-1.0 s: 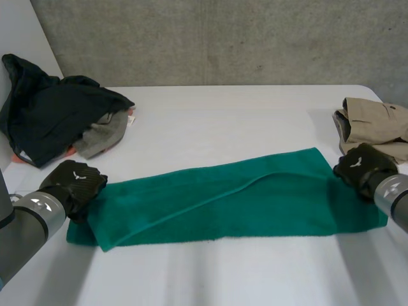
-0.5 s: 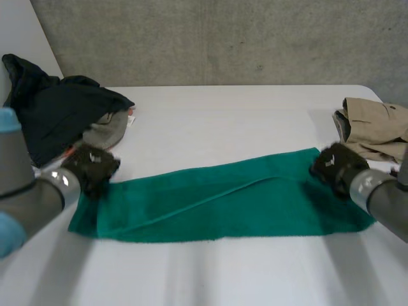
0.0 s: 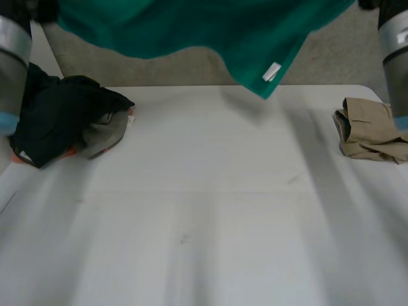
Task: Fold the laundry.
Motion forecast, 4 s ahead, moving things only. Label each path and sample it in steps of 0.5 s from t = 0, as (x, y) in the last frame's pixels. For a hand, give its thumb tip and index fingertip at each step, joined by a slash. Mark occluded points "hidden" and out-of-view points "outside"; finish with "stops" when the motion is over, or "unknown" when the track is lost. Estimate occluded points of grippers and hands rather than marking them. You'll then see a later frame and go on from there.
green towel: (207, 10) (199, 147) (199, 148) (204, 150) (212, 174) (213, 133) (205, 58) (219, 144) (226, 207)
left gloved robot hand: (54, 13)/(56, 3) (100, 182)/(113, 137) (130, 215)/(148, 175) (122, 198)/(136, 175) (107, 212)/(119, 196) (94, 234)/(110, 216) outside (109, 181)/(121, 164) (92, 262)/(112, 245)
right gloved robot hand: (367, 6)/(360, 0) (317, 168)/(301, 149) (319, 165)/(303, 142) (326, 169)/(310, 149) (347, 191)/(328, 175) (358, 203)/(337, 191) outside (355, 149)/(337, 131) (385, 221)/(357, 206)

